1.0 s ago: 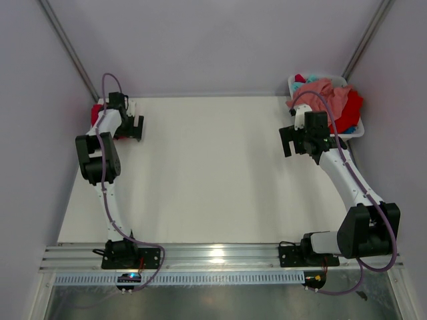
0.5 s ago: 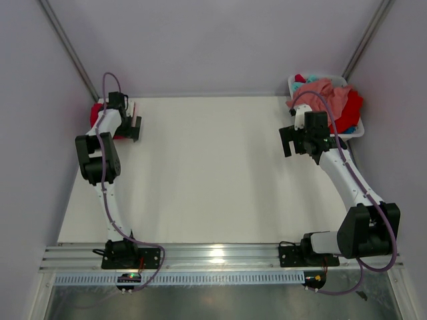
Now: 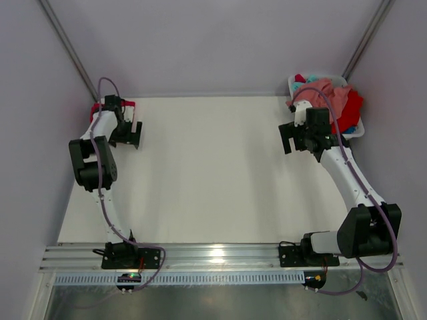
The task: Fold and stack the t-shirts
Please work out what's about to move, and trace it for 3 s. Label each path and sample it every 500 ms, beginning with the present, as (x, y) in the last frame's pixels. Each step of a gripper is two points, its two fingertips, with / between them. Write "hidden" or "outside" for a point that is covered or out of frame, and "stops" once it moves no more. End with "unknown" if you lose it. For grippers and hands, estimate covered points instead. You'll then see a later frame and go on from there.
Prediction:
robot's left gripper: (117, 146)/(138, 148) (128, 132)/(149, 135) (134, 140)/(154, 143) (142, 139)/(159, 146) (147, 140)/(162, 147) (145, 139)/(161, 145) (148, 143)/(163, 149)
robot's right gripper: (285, 145)/(308, 138) (275, 127)/(296, 120) (264, 141)/(283, 134) (268, 133)/(289, 126) stops

